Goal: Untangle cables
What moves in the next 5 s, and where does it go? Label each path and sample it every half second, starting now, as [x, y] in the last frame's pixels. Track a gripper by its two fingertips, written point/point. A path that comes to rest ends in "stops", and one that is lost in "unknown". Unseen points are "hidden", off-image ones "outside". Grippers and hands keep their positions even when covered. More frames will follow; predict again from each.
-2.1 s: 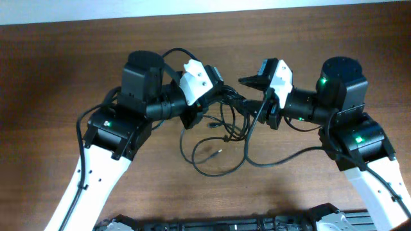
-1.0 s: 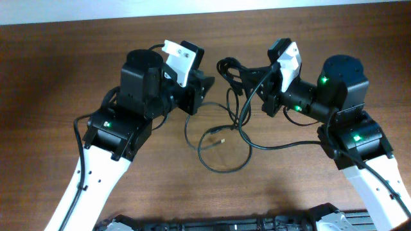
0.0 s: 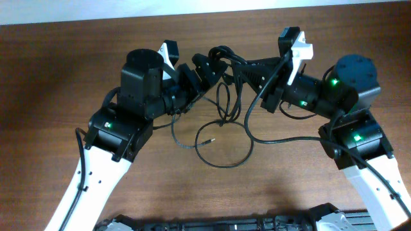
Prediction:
long black looped cable: [226, 113] [225, 118] [222, 118] [216, 116] [215, 116] [219, 118] [223, 120] [226, 119] [226, 118] [223, 118] [220, 119]
black cable with gold plugs: [212, 98] [211, 105] [208, 99] [201, 95] [201, 97] [206, 102] [210, 106] [212, 106] [211, 106] [208, 106] [205, 108]
black cable with silver plug: [229, 80] [226, 87] [221, 85] [212, 82] [214, 82] [221, 82] [224, 83] [224, 83] [222, 81] [220, 82] [217, 85]
robot's left gripper: [205, 87]/[225, 65] [221, 79]/[226, 74] [219, 74]/[219, 74] [208, 67]/[208, 67] [212, 68]/[212, 68] [214, 69]/[214, 69] [217, 73]/[217, 73] [216, 72]/[216, 72] [210, 69]/[210, 69] [182, 67]/[182, 67] [201, 73]/[201, 73]
robot's right gripper: [236, 66]/[236, 66] [232, 74]/[232, 74] [230, 80]/[232, 75] [225, 98]/[241, 67] [220, 98]/[238, 70] [239, 76]/[239, 76] [247, 82]/[247, 82] [245, 87]/[245, 87] [244, 90]/[245, 90] [234, 93]/[255, 73] [230, 95]/[247, 71]

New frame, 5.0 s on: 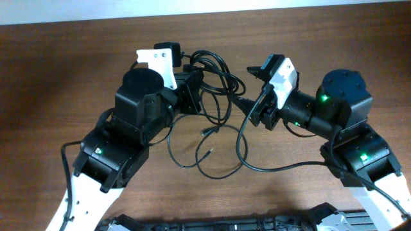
long black looped cable: [220, 119] [222, 121] [226, 120] [224, 115] [216, 109] [213, 108] [218, 112] [226, 117] [230, 120] [233, 124] [235, 130]
black cable with gold plugs: [205, 108] [207, 110] [213, 110] [210, 108] [201, 104] [197, 105] [202, 108] [213, 115] [220, 119] [225, 123] [227, 128]
black cable with silver plug: [217, 85] [220, 87] [223, 86] [218, 83] [206, 78] [203, 80] [210, 83] [222, 89] [229, 93] [234, 101] [238, 108]
robot's left gripper: [201, 73]/[201, 73] [209, 77]/[209, 77] [209, 76]/[209, 76] [208, 77]/[208, 77] [175, 72]/[175, 72] [174, 71]/[174, 71] [191, 73]/[191, 73] [205, 80]/[205, 80] [207, 85]/[207, 85] [217, 93]/[217, 93] [226, 101]/[226, 101]
robot's right gripper: [230, 95]/[247, 71] [237, 82]/[238, 82] [249, 78]/[249, 78] [253, 83]/[253, 83] [264, 81]/[284, 77] [247, 83]/[269, 70] [235, 93]/[253, 72] [239, 84]/[259, 64] [245, 76]/[268, 57] [246, 71]/[270, 53] [261, 64]/[287, 52]

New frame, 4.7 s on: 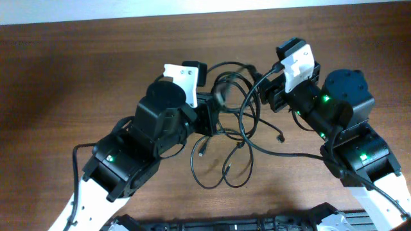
long black looped cable: [235, 128] [235, 132] [229, 126] [229, 122] [231, 125] [232, 124] [233, 115] [235, 107] [229, 110] [222, 111] [212, 109]
black cable with gold plugs: [227, 126] [227, 128] [218, 123] [219, 116] [222, 119] [225, 114] [229, 99] [232, 83] [225, 93] [218, 100] [228, 98]
black cable with silver plug: [238, 107] [239, 109] [229, 101] [227, 96] [232, 100] [236, 97] [240, 83] [243, 69] [238, 81] [235, 90] [248, 88]
robot's left gripper: [223, 98]/[223, 98] [223, 98]/[223, 98] [209, 88]/[209, 88] [216, 85]/[216, 85] [221, 90]/[221, 90] [152, 74]/[183, 69] [158, 86]/[199, 84] [178, 91]/[218, 91] [198, 86]/[236, 88] [119, 71]/[156, 56] [95, 79]/[129, 60]
robot's right gripper: [251, 67]/[276, 50] [262, 70]/[288, 58] [246, 90]/[268, 74] [233, 103]/[250, 82] [240, 91]/[240, 91] [244, 93]/[244, 92] [254, 80]/[254, 79] [252, 58]/[252, 58] [243, 64]/[243, 64] [247, 74]/[247, 74] [260, 71]/[260, 71]

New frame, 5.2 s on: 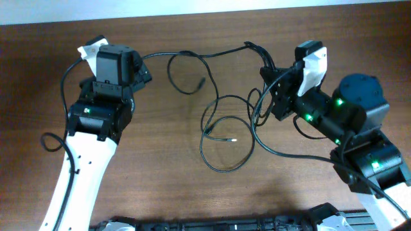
long black looped cable: [209, 109] [211, 123] [209, 123] [210, 121] [210, 121] [210, 121] [210, 121] [210, 121] [210, 121] [209, 122] [225, 116]
black cable with gold plugs: [234, 96] [205, 118] [201, 119] [197, 121] [195, 123] [195, 123] [195, 123] [195, 123] [196, 123] [203, 118] [239, 94]
black cable with silver plug: [256, 87] [226, 118] [222, 117] [221, 117] [221, 117] [221, 117] [221, 117] [221, 117] [221, 117] [217, 109] [267, 65]
robot's left gripper: [101, 80]/[135, 62] [102, 86]/[136, 69] [113, 109]/[147, 95] [124, 136]/[159, 128] [126, 118]/[162, 113] [113, 115]/[153, 117] stops
robot's right gripper: [263, 70]/[263, 70] [250, 83]/[277, 73] [247, 89]/[277, 80] [247, 88]/[277, 80] [234, 96]/[262, 85] [202, 94]/[224, 95] [182, 104]/[201, 108] [183, 100]/[197, 105] [178, 111]/[179, 111] [181, 92]/[181, 92] [263, 16]/[263, 16]

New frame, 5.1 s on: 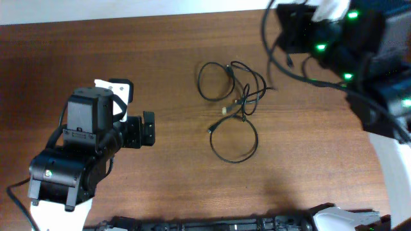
black cable with gold plugs: [247, 89] [270, 89] [279, 90] stops
black cable with silver plug: [280, 55] hidden [379, 91] [391, 93] [398, 103] [397, 118] [395, 133] [395, 136] [395, 136] hidden hidden
robot's right gripper: [282, 7]/[282, 8] outside outside outside outside outside outside outside [321, 59]/[350, 64] [270, 83]/[295, 75] [265, 84]/[285, 77]

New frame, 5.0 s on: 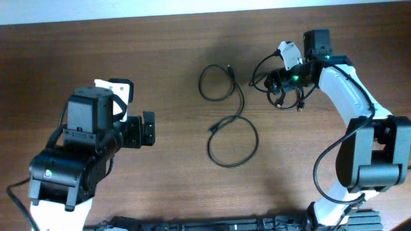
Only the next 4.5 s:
black cable with gold plugs: [279, 90] [279, 90] [279, 90] [277, 90] [282, 66] [289, 37] hidden hidden [396, 104] [391, 107]
robot's right gripper: [265, 84]/[285, 77] [251, 77]/[271, 77] [238, 78]/[257, 85] [253, 71]/[260, 74] [256, 74]/[257, 74] [297, 29]/[297, 29] [402, 30]/[402, 30] outside outside [397, 85]/outside

